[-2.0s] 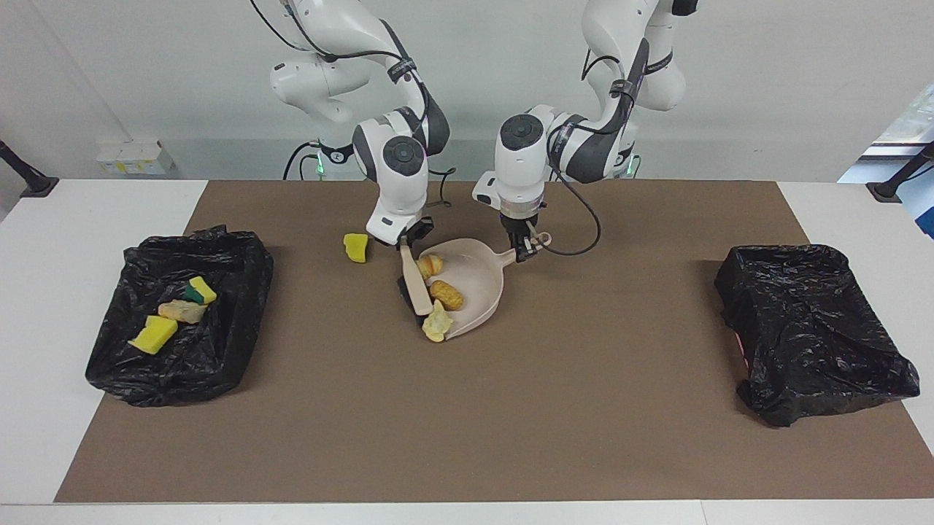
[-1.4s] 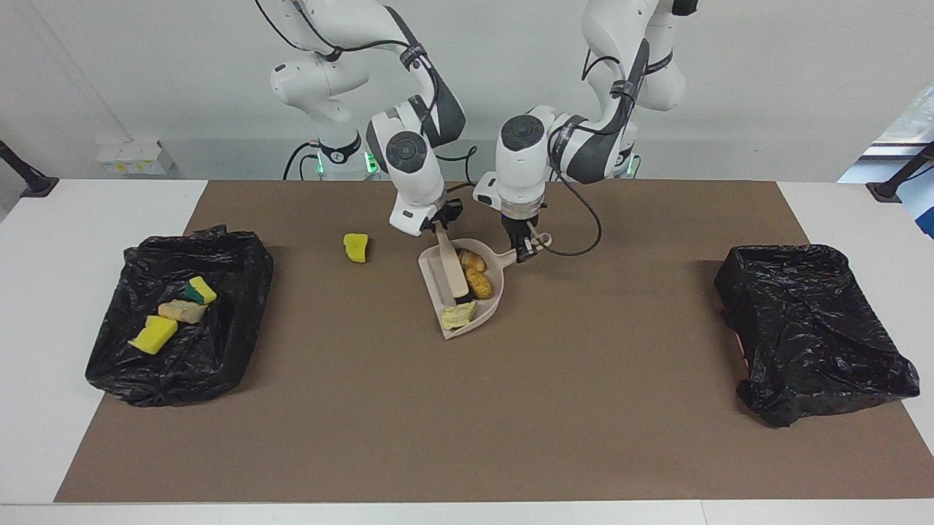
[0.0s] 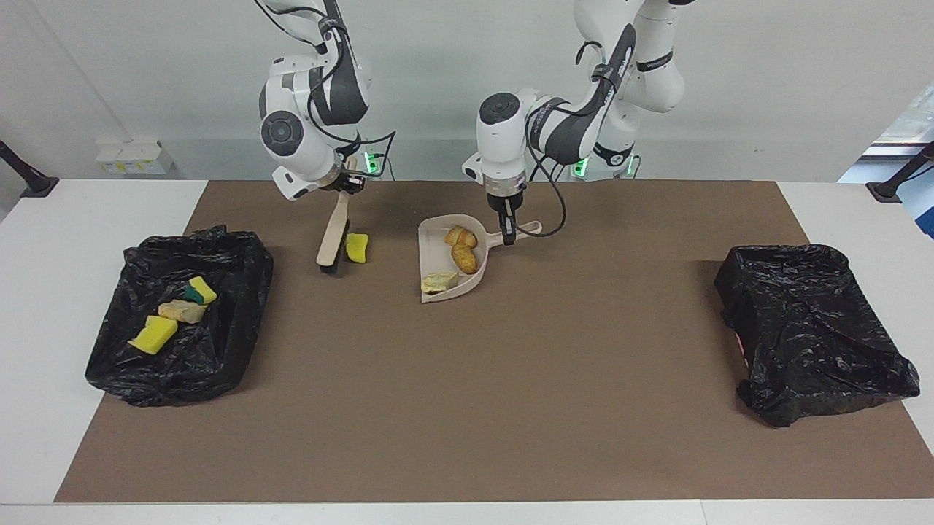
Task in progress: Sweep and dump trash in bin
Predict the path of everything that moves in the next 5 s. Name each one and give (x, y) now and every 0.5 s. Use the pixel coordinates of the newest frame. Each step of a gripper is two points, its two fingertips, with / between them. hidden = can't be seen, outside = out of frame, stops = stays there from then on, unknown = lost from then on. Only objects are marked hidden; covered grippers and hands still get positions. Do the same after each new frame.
beige hand brush: (333, 233) (360, 232) (396, 232) (432, 231) (428, 230) (416, 227) (427, 225) (461, 219) (485, 224) (491, 219) (493, 217)
beige dustpan: (457, 255) (458, 254) (458, 254) (462, 258) (476, 270) (494, 281) (535, 282) (621, 273) (729, 275) (819, 281) (866, 289)
yellow sponge piece: (356, 246) (377, 250) (410, 253) (450, 256) (454, 256) (457, 257) (499, 254) (581, 244) (685, 248) (766, 256) (796, 269)
striped croissant: (460, 236) (461, 236) (462, 237) (466, 240) (476, 251) (494, 261) (535, 262) (615, 252) (716, 252) (801, 257) (834, 268)
oval brown bread roll: (464, 258) (465, 258) (466, 258) (475, 261) (492, 271) (510, 284) (553, 285) (638, 278) (751, 275) (842, 281) (858, 295)
pale yellow food scrap: (438, 283) (439, 282) (440, 281) (445, 285) (458, 298) (476, 311) (516, 311) (603, 303) (728, 307) (813, 315) (843, 329)
robot's left gripper: (506, 235)/(508, 245) (508, 235)/(510, 245) (508, 235)/(510, 245) (512, 239)/(515, 248) (526, 250)/(529, 260) (547, 261)/(551, 271) (595, 261)/(599, 272) (688, 254)/(694, 265) (791, 242)/(802, 252) (900, 240)/(912, 250) outside
robot's right gripper: (342, 190)/(352, 191) (350, 186)/(359, 188) (392, 200)/(401, 200) (434, 193)/(443, 192) (420, 195)/(429, 194) (408, 190)/(418, 189) (415, 187)/(425, 186) (452, 186)/(462, 185) (478, 194)/(487, 194) (470, 188)/(501, 188) (435, 183)/(476, 180)

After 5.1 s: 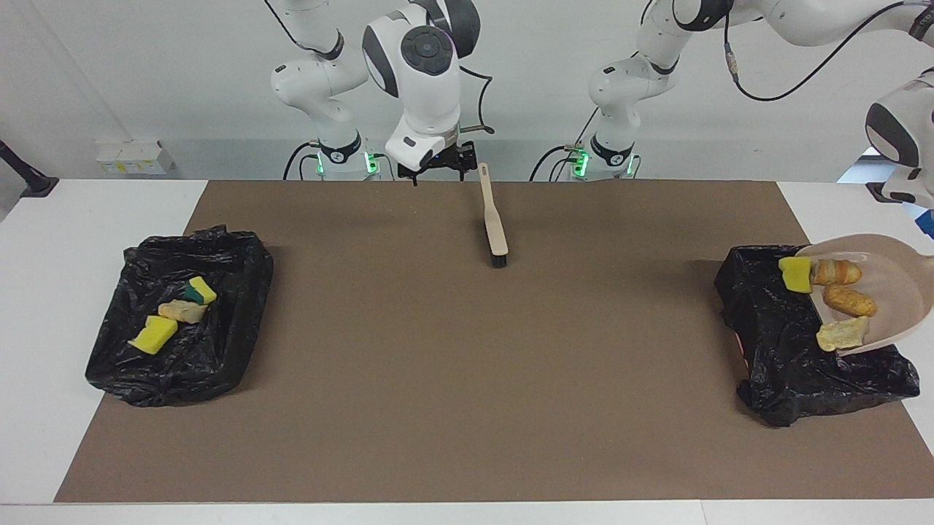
beige dustpan: (873, 292) (897, 277) (870, 276) (756, 297) (646, 314) (554, 334) (527, 340) (513, 343) stops
yellow sponge piece: (795, 273) (781, 288) (789, 282) hidden (790, 281) stops
striped croissant: (835, 271) (788, 346) stops
oval brown bread roll: (849, 300) (803, 321) stops
pale yellow food scrap: (842, 334) (808, 287) hidden (814, 277) stops
robot's left gripper: outside outside outside (815, 236)/(830, 246) (669, 248)/(684, 255) (561, 270)/(575, 273) (507, 280)/(521, 282) (501, 286)/(515, 286) (496, 288)/(509, 288) (489, 286)/(519, 286) (550, 257)/(595, 259)
robot's right gripper: (419, 183)/(461, 178) (326, 195)/(373, 185) (237, 196)/(291, 189) (201, 184)/(257, 179) (209, 178)/(264, 176) (197, 173)/(251, 174) (201, 170)/(253, 172) (205, 175)/(258, 177) (206, 194)/(261, 194) stops

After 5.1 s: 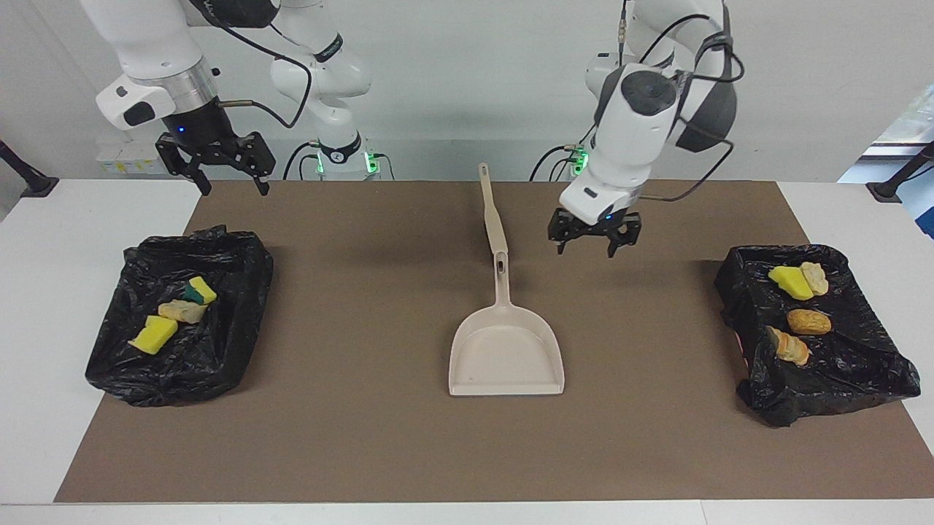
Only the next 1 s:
robot's left gripper: (566, 250)/(612, 253) (668, 197)/(720, 202) (692, 165)/(747, 172)

